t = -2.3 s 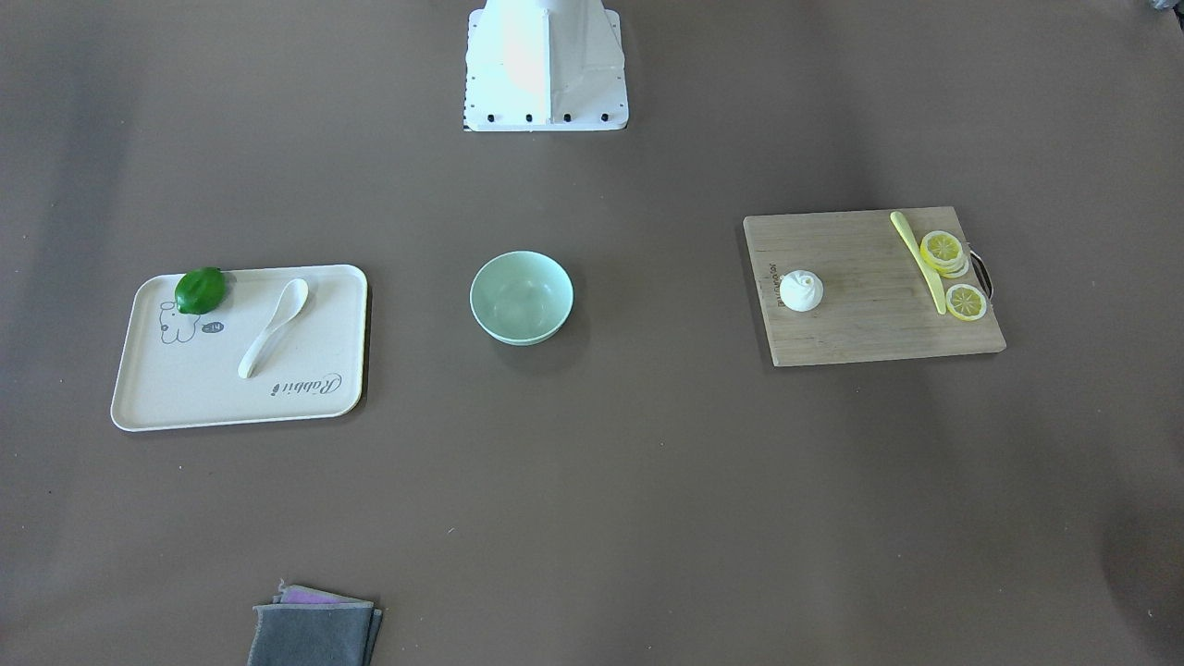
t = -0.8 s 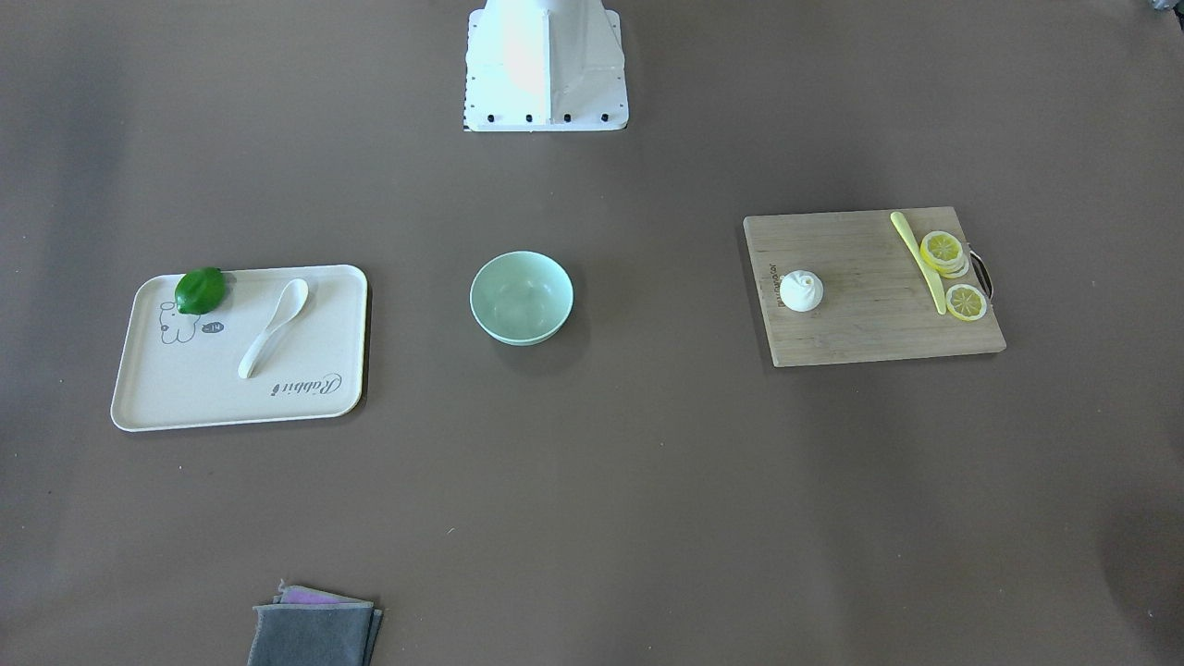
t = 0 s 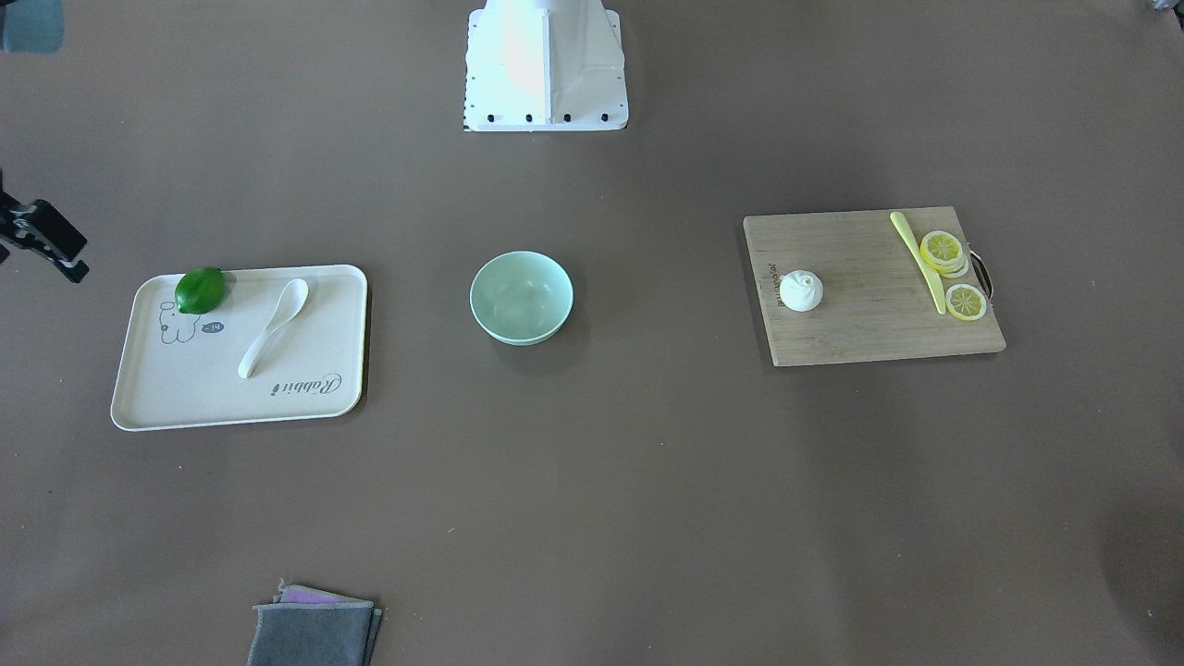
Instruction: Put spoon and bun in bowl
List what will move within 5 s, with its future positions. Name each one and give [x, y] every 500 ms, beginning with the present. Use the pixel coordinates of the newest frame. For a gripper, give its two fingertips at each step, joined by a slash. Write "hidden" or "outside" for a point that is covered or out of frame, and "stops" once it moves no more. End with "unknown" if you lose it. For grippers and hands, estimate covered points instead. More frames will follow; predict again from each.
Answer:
white ceramic spoon: [278, 322] [278, 322] [278, 322] [278, 322] [278, 322] [277, 322] [332, 312] [399, 301] [460, 290] [486, 286] [505, 285]
robot's right gripper: [58, 265]/outside [220, 323]/[156, 305] [264, 351]/[216, 338] [271, 352]/[239, 342] [276, 349]/[252, 341] [277, 347]/[257, 341] [290, 336]/[279, 333] [366, 319]/[356, 313] [454, 318]/[445, 310] [479, 316]/[471, 309] [492, 302]/[484, 294]

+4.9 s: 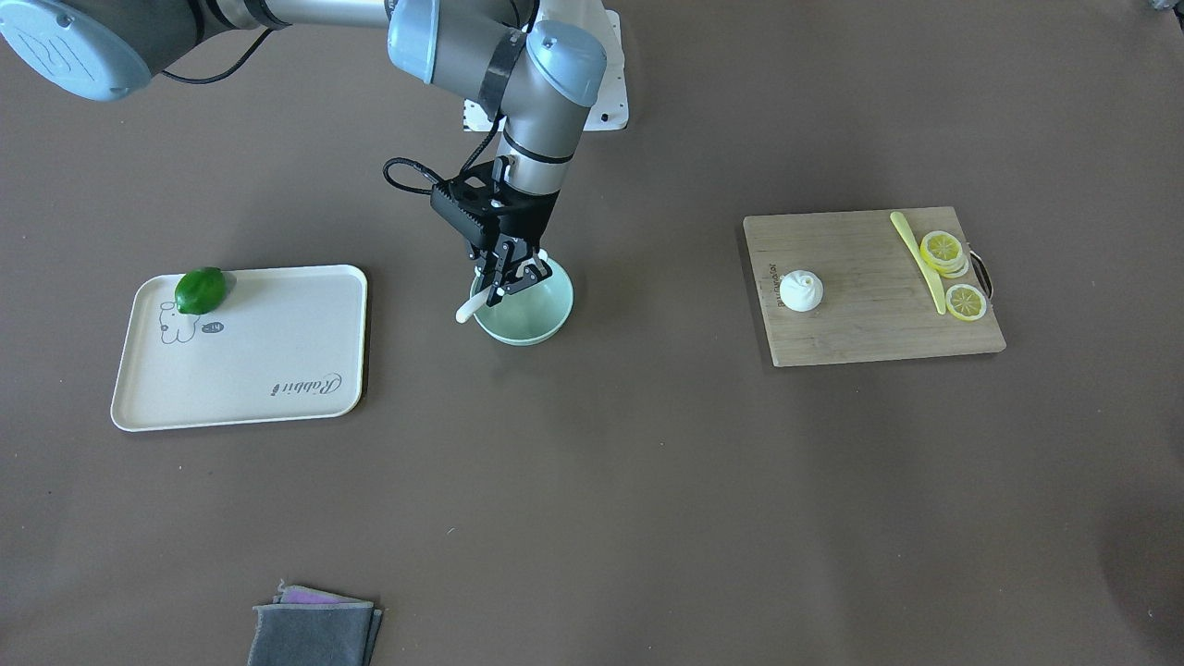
white ceramic spoon: [505, 283] [504, 293] [504, 302] stops
white steamed bun: [801, 290] [801, 290] [801, 290] [801, 290] [801, 290] [801, 290] [801, 290] [761, 294] [708, 298] [656, 302] [564, 289]
robot's left gripper: outside outside outside/[1177, 281] [1107, 316]/[1040, 280] [933, 303]/[870, 277] [855, 294]/[796, 270] [839, 295]/[781, 272] [826, 296]/[774, 275] [783, 298]/[759, 287] [673, 301]/[663, 296] [562, 287]/[553, 281]
robot's right gripper: [492, 302]/[484, 294] [497, 311]/[472, 289] [466, 331]/[412, 289] [286, 290]/[211, 259] [68, 249]/outside outside outside stops

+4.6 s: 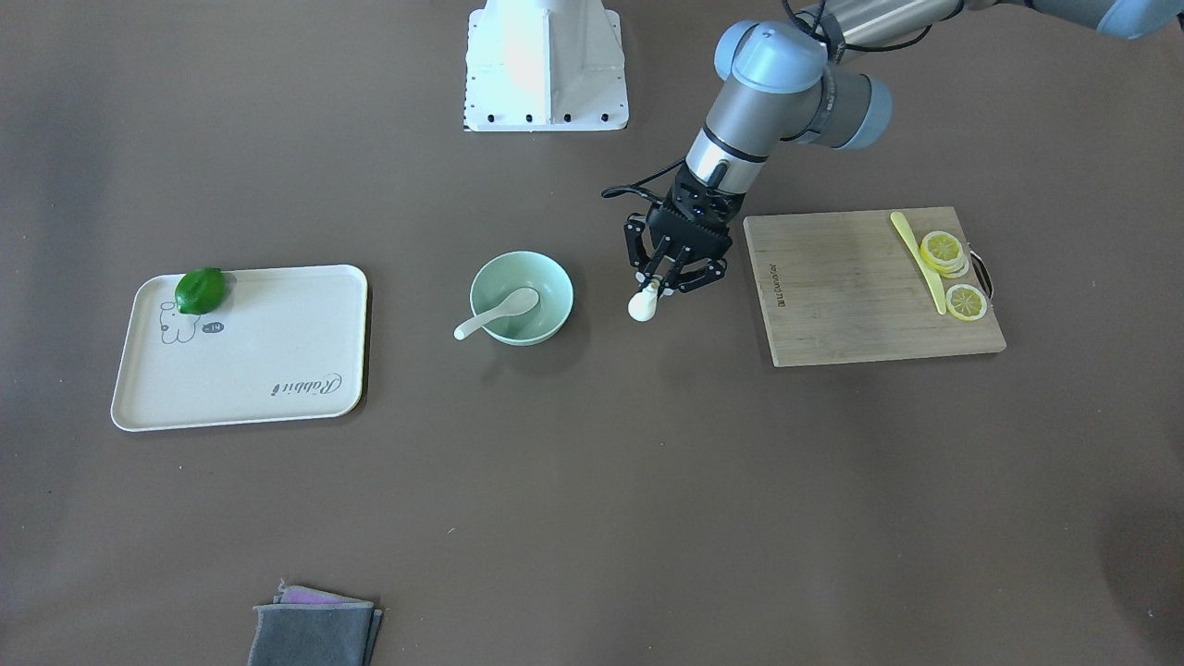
white steamed bun: [644, 303] [540, 285] [532, 292] [532, 302] stops
robot's left gripper: [647, 301]/[637, 296] [546, 283]/[537, 278] [534, 292]/[495, 270] [546, 293]/[487, 260] [548, 288]/[488, 255] [722, 309]/[653, 278] [1086, 344]/[1001, 304] outside outside outside outside

